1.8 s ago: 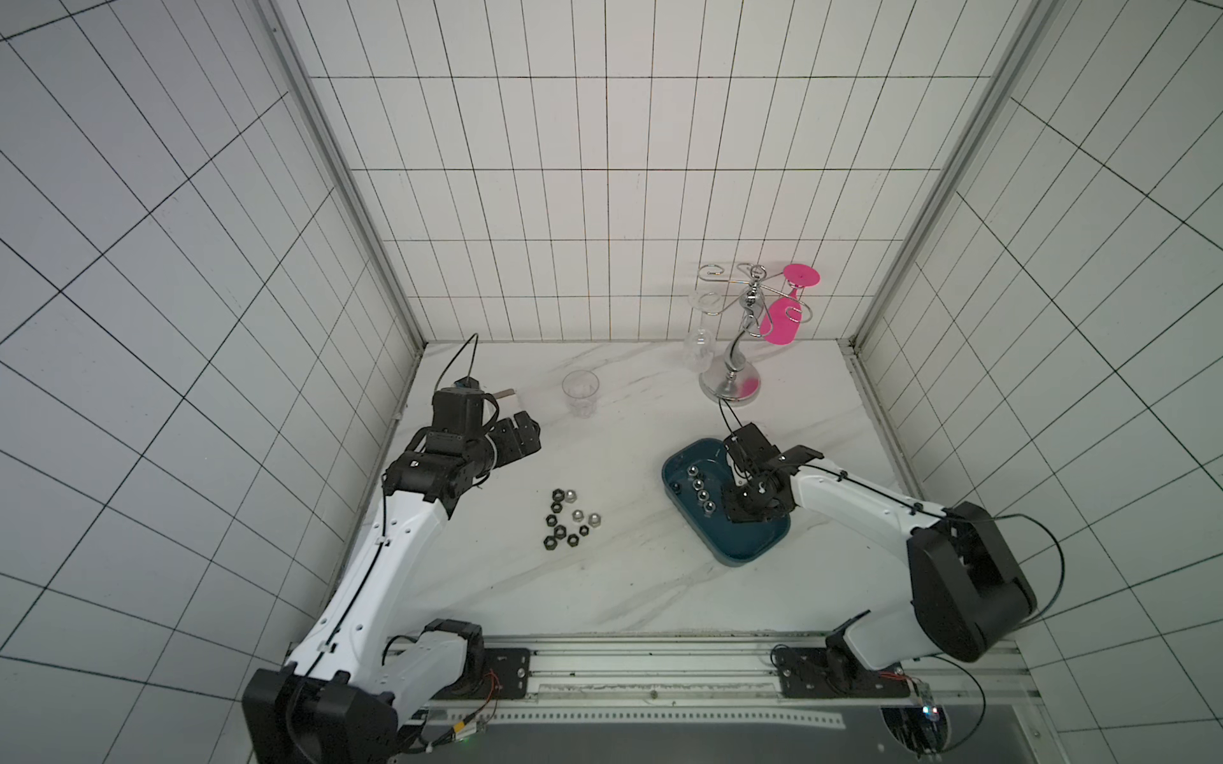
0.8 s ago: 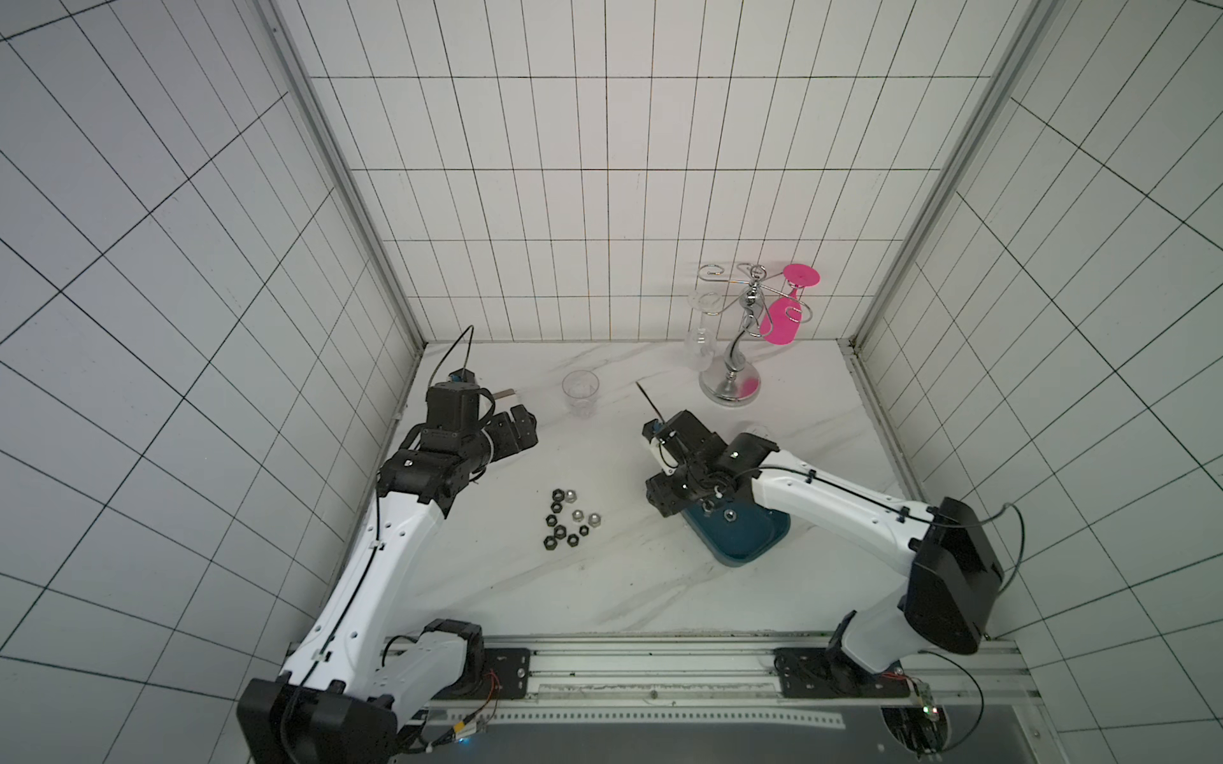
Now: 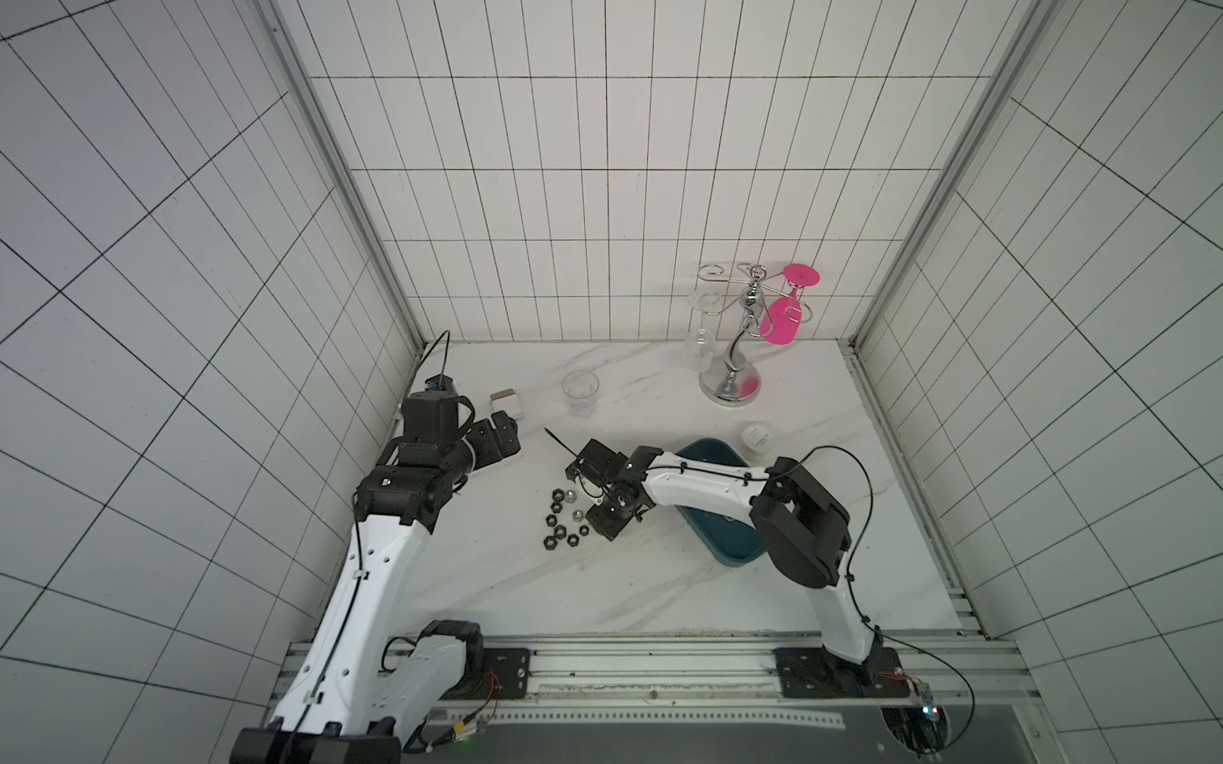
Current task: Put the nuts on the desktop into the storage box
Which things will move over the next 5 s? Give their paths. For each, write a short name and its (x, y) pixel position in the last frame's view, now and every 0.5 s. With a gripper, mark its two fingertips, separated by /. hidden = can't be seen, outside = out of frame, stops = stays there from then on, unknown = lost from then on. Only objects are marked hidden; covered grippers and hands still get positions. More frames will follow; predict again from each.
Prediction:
right gripper: (589, 518)/(606, 537) (583, 518)/(596, 533) (625, 500)/(634, 513) (676, 485)/(683, 496) (713, 477)/(719, 489) (709, 479)/(718, 493) (679, 483)/(690, 499) (608, 530)/(626, 549) (582, 533)/(601, 553) (572, 535)/(585, 547) (577, 535)/(589, 546)

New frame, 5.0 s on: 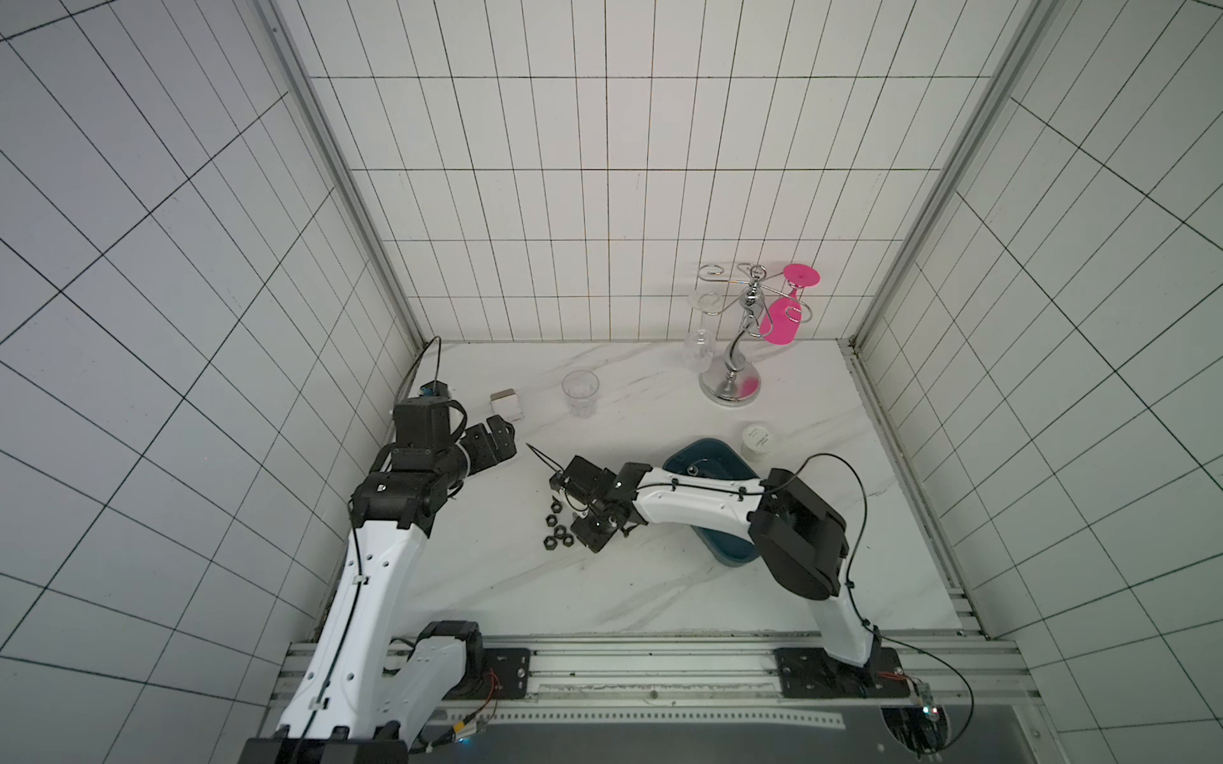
right gripper: (577, 535)/(589, 546) (641, 517)/(650, 528) (704, 499)/(712, 510) (717, 499)/(724, 512) (644, 507)/(657, 524) (587, 529)/(603, 547) (565, 545)/(582, 561) (564, 546)/(578, 560) (562, 548)/(573, 560) (622, 514)/(631, 525) (681, 479)/(688, 491)

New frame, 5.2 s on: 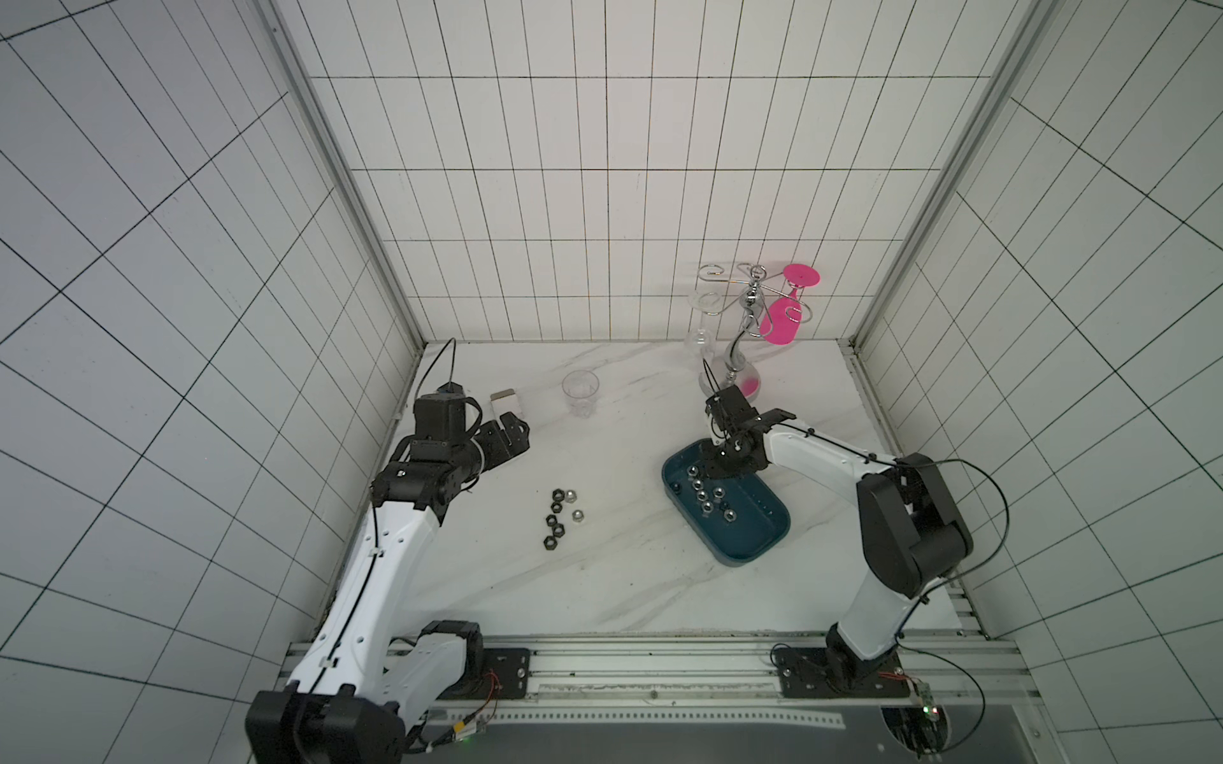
silver nut: (577, 514) (577, 514) (577, 514) hidden hidden hidden hidden hidden hidden (732, 493) hidden
left gripper: (527, 447)/(522, 422) (526, 447)/(520, 422) (522, 449)/(515, 423) (513, 455)/(505, 428) (501, 462)/(493, 435) (500, 466)/(492, 437) (510, 462)/(503, 434) (524, 455)/(518, 428) stops
right gripper: (701, 468)/(707, 479) (702, 474)/(712, 487) (655, 492)/(668, 508) (605, 510)/(621, 527) (571, 516)/(589, 533) (579, 513)/(590, 524) (636, 493)/(644, 504) (716, 486)/(722, 497) (726, 491)/(731, 504) (702, 474)/(711, 489) (641, 481)/(653, 497)

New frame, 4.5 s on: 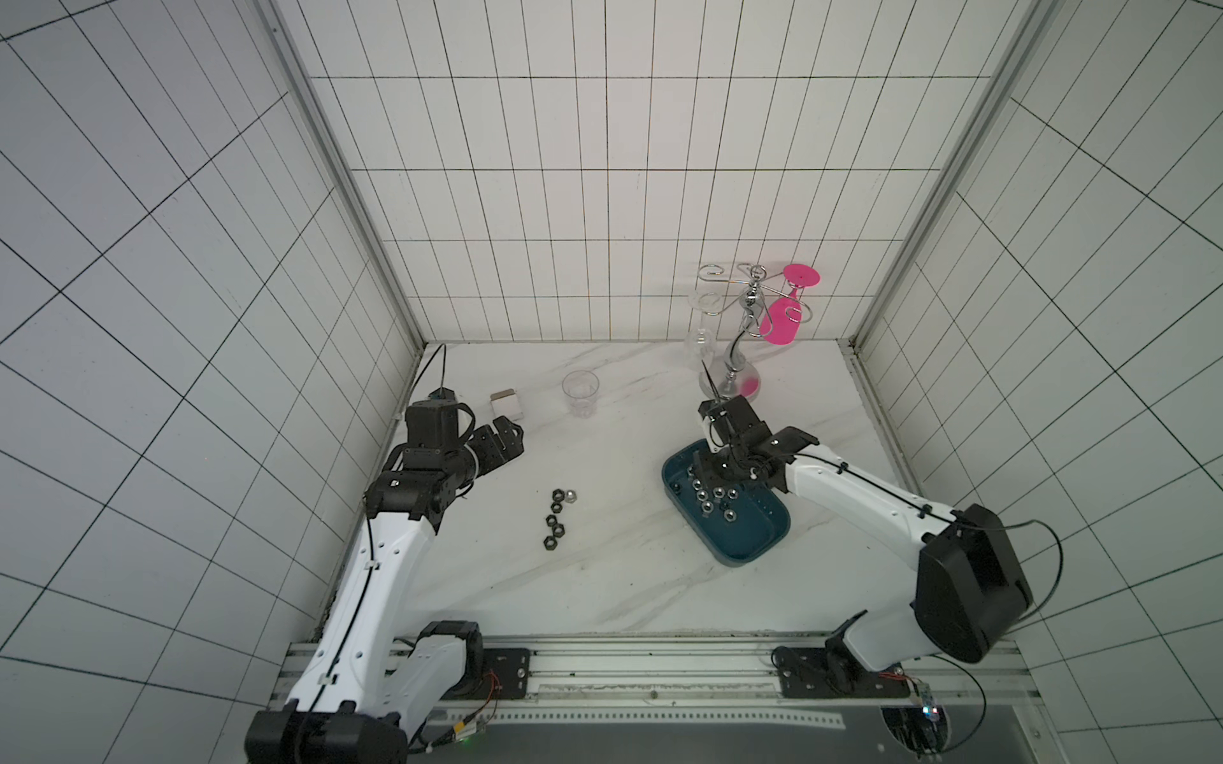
silver nut: (569, 495) hidden hidden hidden hidden hidden hidden hidden (719, 489) (719, 489) hidden
left gripper: (522, 451)/(516, 426) (515, 455)/(509, 429) (509, 459)/(502, 432) (504, 461)/(496, 434) (503, 464)/(495, 435) (505, 463)/(498, 435) (507, 460)/(500, 433) (508, 458)/(501, 432) (508, 458)/(501, 432) (506, 461)/(498, 435) (493, 466)/(484, 442)
right gripper: (697, 472)/(707, 487) (637, 482)/(650, 498) (576, 492)/(592, 509) (558, 499)/(570, 510) (581, 494)/(592, 506) (657, 471)/(666, 482) (699, 476)/(707, 487) (712, 474)/(720, 487) (694, 462)/(703, 478) (634, 476)/(647, 493) (560, 493)/(576, 511)

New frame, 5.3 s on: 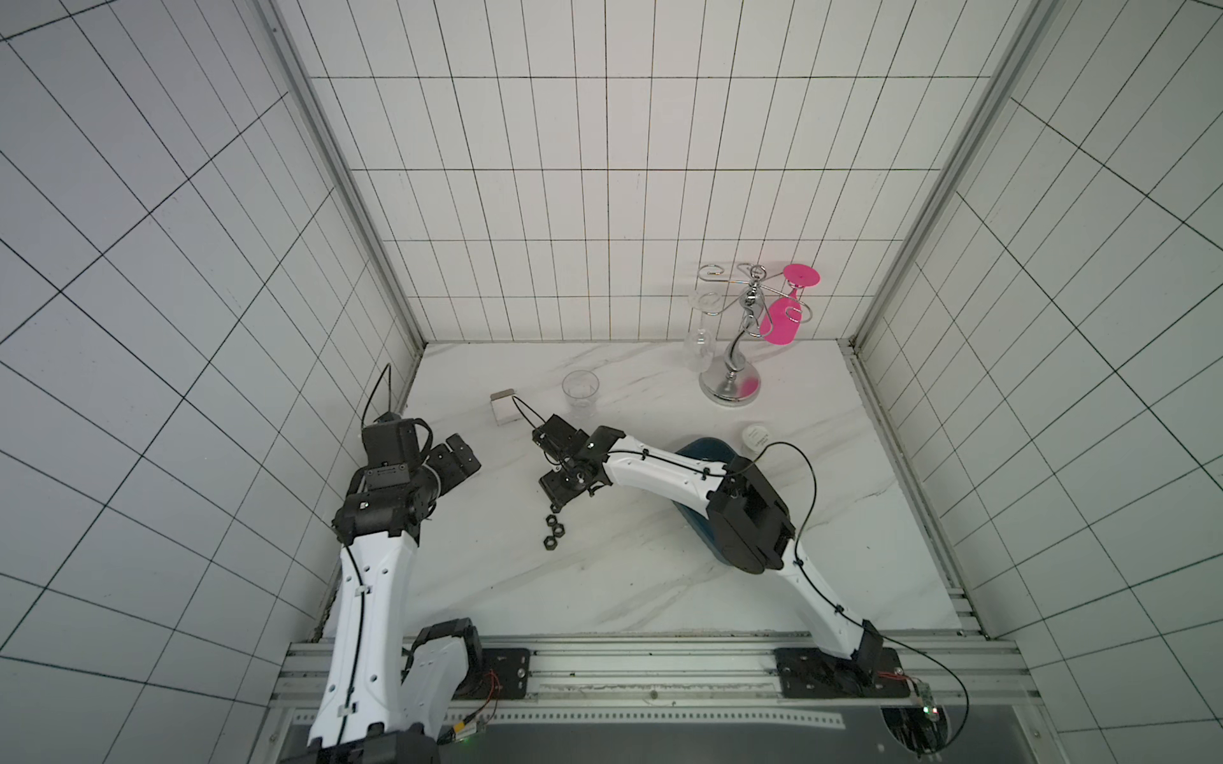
black nut: (556, 508) (556, 508) (556, 508) (556, 508) (556, 508) (556, 508) (556, 508) hidden hidden hidden (529, 495)
left gripper: (480, 466)/(468, 445) (480, 466)/(469, 445) (492, 465)/(483, 442) (510, 461)/(502, 438) (509, 456)/(501, 432) (507, 455)/(501, 430) (493, 461)/(485, 439) (485, 471)/(475, 452) stops
right gripper: (541, 487)/(556, 506) (557, 490)/(568, 503) (612, 485)/(622, 498) (697, 455)/(703, 467) (697, 455)/(705, 469) (679, 456)/(689, 473) (606, 475)/(620, 493) (546, 492)/(562, 511) (545, 500)/(562, 520) (548, 504)/(564, 520) (556, 508)/(569, 521)

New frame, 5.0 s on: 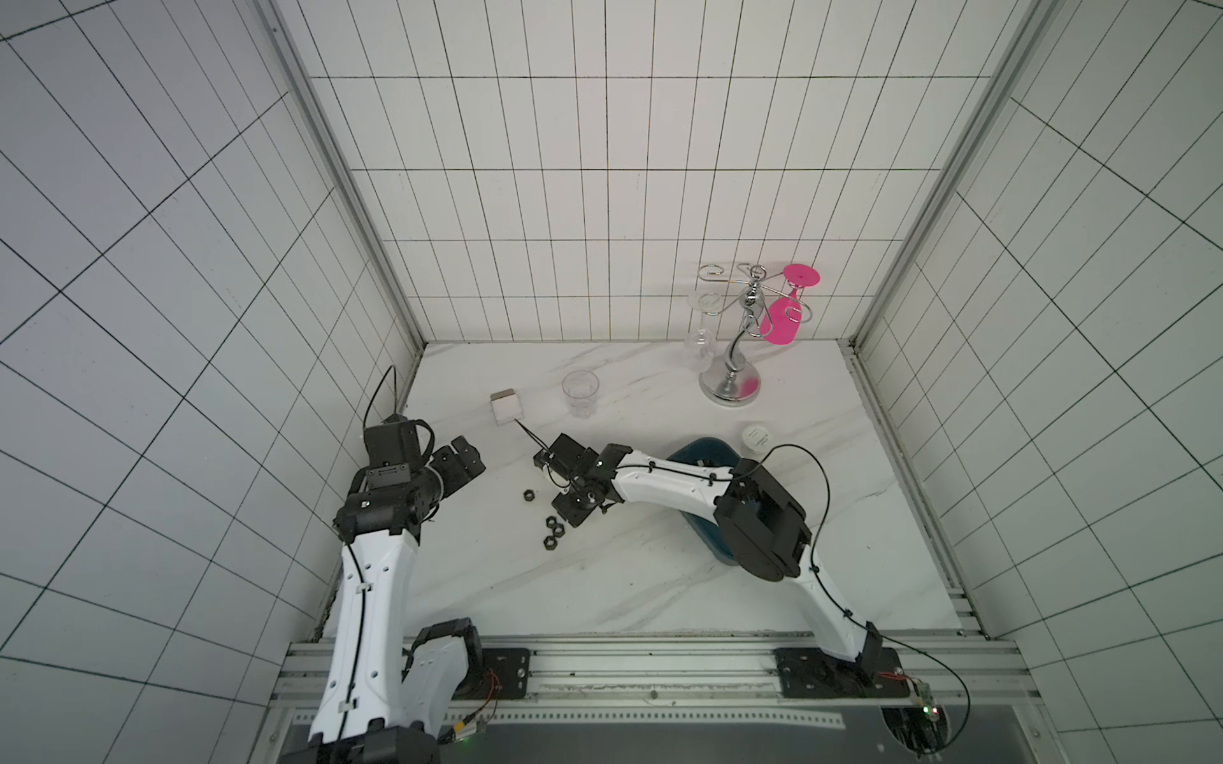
black nut: (529, 495) (497, 489) (497, 489) (497, 489) (496, 491) (495, 495) (495, 497) (495, 499) hidden hidden hidden
left gripper: (483, 468)/(474, 447) (485, 466)/(476, 445) (488, 470)/(495, 457) (485, 487)/(505, 473) (482, 499)/(505, 484) (483, 503)/(503, 492) (487, 504)/(501, 497) (489, 502)/(501, 499) (627, 426)/(638, 424) (675, 449)/(686, 447) (677, 457)/(690, 456)
right gripper: (556, 508)/(569, 521) (592, 479)/(604, 493) (644, 479)/(654, 494) (686, 484)/(695, 500) (707, 488)/(716, 505) (719, 490)/(727, 507) (732, 493)/(740, 510) (740, 493)/(747, 510) (753, 479)/(762, 504) (776, 478)/(789, 512) (783, 482)/(795, 516)

